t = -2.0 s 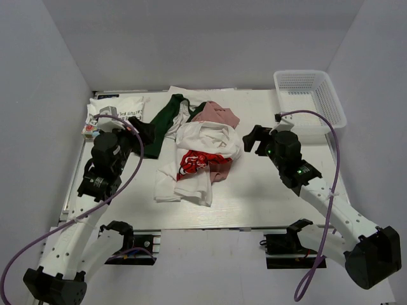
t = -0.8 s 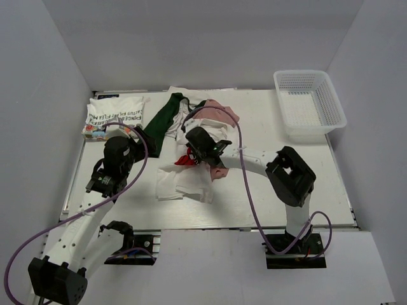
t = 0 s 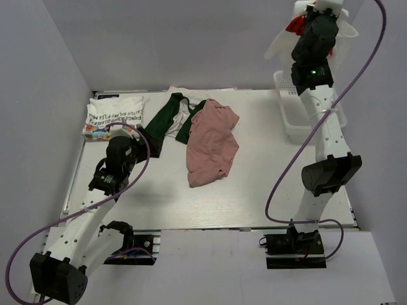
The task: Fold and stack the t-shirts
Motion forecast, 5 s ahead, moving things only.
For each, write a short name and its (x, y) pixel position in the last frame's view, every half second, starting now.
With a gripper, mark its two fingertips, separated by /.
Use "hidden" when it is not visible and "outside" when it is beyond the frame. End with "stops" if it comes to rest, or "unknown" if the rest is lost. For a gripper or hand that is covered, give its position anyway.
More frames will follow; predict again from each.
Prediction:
white t-shirt with red print: (310, 39) (309, 101) (312, 108) stops
pink t-shirt: (212, 143) (212, 143) (212, 143) (212, 143) (211, 142) (275, 51) (342, 53) (306, 102) stops
white t-shirt with green sleeves: (184, 121) (184, 121) (184, 121) (184, 121) (184, 121) (184, 121) (184, 121) (184, 121) (184, 121) (185, 120) (189, 114)
robot's left gripper: (139, 148)/(157, 140) (144, 150)/(162, 142) (148, 151)/(166, 144) (149, 152)/(167, 146) (149, 155)/(167, 148) (152, 156)/(169, 149) (154, 147)/(172, 140) (153, 124)/(172, 116) (167, 101)/(184, 98) (167, 101)/(182, 97) (179, 99)/(179, 99)
robot's right gripper: (329, 9)/(329, 9) (326, 68)/(326, 68) (288, 90)/(306, 92) (215, 111)/(230, 104) (213, 121)/(215, 121) (283, 33)/(286, 34) (332, 47)/(335, 47) (295, 95)/(314, 98) (239, 78)/(258, 72) (207, 108)/(220, 101) (210, 108)/(210, 108)

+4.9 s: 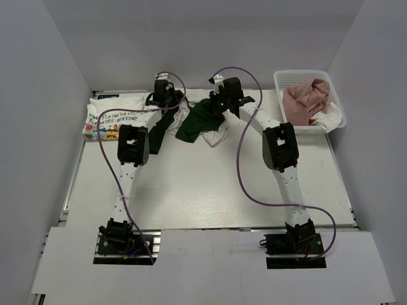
white t-shirt with green sleeves: (185, 119) (207, 86) (206, 127) (208, 131) (211, 136) (210, 156) (219, 170) stops
robot's left gripper: (179, 99)/(179, 99) (167, 73)/(167, 73) (135, 88)/(135, 88) (133, 92)/(133, 92) (140, 115)/(140, 115) (171, 112)/(185, 107) (165, 142)/(181, 135) (164, 176)/(164, 175) (172, 114)/(172, 114) (174, 125)/(191, 123) (172, 160)/(187, 158)
robot's right gripper: (209, 109)/(209, 109) (256, 75)/(256, 75) (294, 88)/(294, 88) (302, 92)/(302, 92) (312, 110)/(312, 110) (271, 119)/(271, 119) (252, 131)/(272, 132) (243, 133)/(261, 132) (242, 135)/(260, 133) (241, 139)/(258, 138) (238, 140)/(255, 139)

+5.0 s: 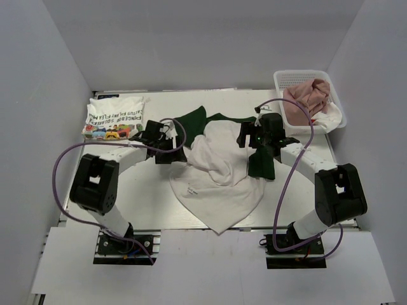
white t-shirt with green sleeves: (221, 168) (221, 168) (213, 170) (205, 172) (205, 172) (208, 172) (214, 177) (216, 178) (216, 178) (218, 177) (227, 114)
robot's left gripper: (172, 162)/(187, 160) (181, 170)/(181, 170) (146, 179)/(146, 179) (126, 198)/(140, 179) (159, 176)/(176, 166) (174, 161)/(192, 155) (147, 162)/(166, 153) (138, 166)/(155, 157) (155, 152)/(155, 152) (148, 135)/(148, 135) (110, 109)/(110, 109)
robot's right gripper: (238, 140)/(255, 139) (238, 140)/(255, 139) (237, 140)/(254, 140) (235, 135)/(252, 134) (231, 130)/(248, 129) (252, 156)/(269, 163) (265, 149)/(283, 158) (253, 130)/(271, 134) (242, 121)/(259, 122) (244, 123)/(244, 123) (332, 36)/(332, 36)

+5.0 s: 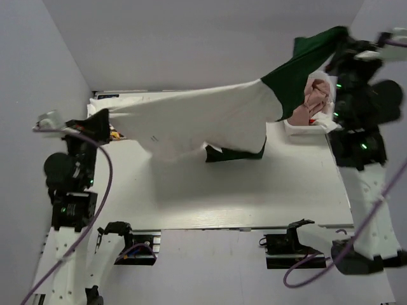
white t-shirt with green sleeves: (228, 112) (240, 119) (215, 169) (213, 181) (214, 179) (213, 173) (212, 160) (213, 158) stops
robot's left gripper: (105, 108)/(105, 108) (30, 126)/(30, 126) (97, 72)/(97, 72) (135, 115)/(153, 108) (143, 122)/(160, 116) (160, 135)/(177, 130) (157, 128)/(173, 123) (156, 124)/(173, 118) (132, 169)/(149, 155) (131, 204)/(143, 189) (137, 190)/(137, 190)
robot's right gripper: (343, 33)/(343, 33) outside (356, 13)/(356, 13) (252, 96)/(269, 92) (253, 121)/(272, 124) (257, 142)/(275, 145) (247, 119)/(264, 120) (245, 111)/(261, 107) (249, 117)/(269, 117) (243, 157)/(261, 157) (230, 209)/(247, 201)

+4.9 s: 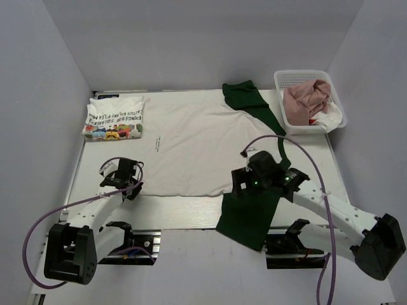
white t-shirt with green sleeves: (213, 156) (213, 156) (213, 156) (213, 152) (213, 141) (213, 135) (213, 134) (213, 132) (214, 147) (212, 164) (211, 173)
robot's left gripper: (137, 191)/(137, 191) (137, 191)/(137, 191) (137, 191)/(137, 191) (138, 182)/(138, 182) (139, 160)/(139, 160) (140, 140)/(142, 137) (137, 138)/(149, 123) (151, 145)/(165, 133) (151, 166)/(165, 154) (136, 189)/(152, 175) (132, 139)/(146, 128)
robot's right gripper: (232, 194)/(249, 188) (239, 237)/(254, 224) (248, 240)/(252, 236) (243, 207)/(243, 207) (250, 149)/(250, 149) (253, 122)/(253, 122) (241, 127)/(259, 124) (234, 143)/(251, 141) (240, 172)/(258, 172) (237, 183)/(256, 182) (233, 116)/(252, 117)

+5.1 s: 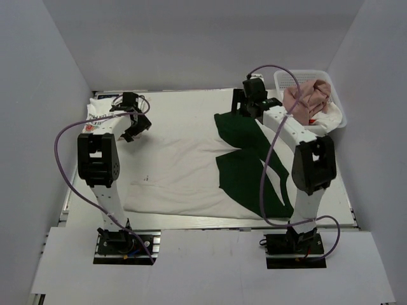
white t-shirt with green sleeves: (211, 173) (211, 173) (211, 172) (211, 172) (211, 172) (211, 172) (211, 173) (209, 179) (208, 185) stops
robot's left gripper: (133, 140)/(146, 130) (140, 139)/(148, 134) (140, 138)/(149, 132) (139, 136)/(148, 131) (144, 136)/(145, 135) (145, 141)/(145, 141) (139, 142)/(139, 142) (135, 137)/(135, 137) (128, 159)/(128, 159) (116, 184)/(128, 169) (134, 162)/(149, 148)
robot's right gripper: (235, 111)/(253, 112) (238, 108)/(255, 107) (232, 108)/(248, 107) (231, 107)/(247, 107) (234, 109)/(245, 109) (238, 114)/(238, 114) (245, 112)/(245, 112) (253, 134)/(253, 134) (258, 167)/(258, 167) (247, 193)/(264, 193) (243, 178)/(261, 179)

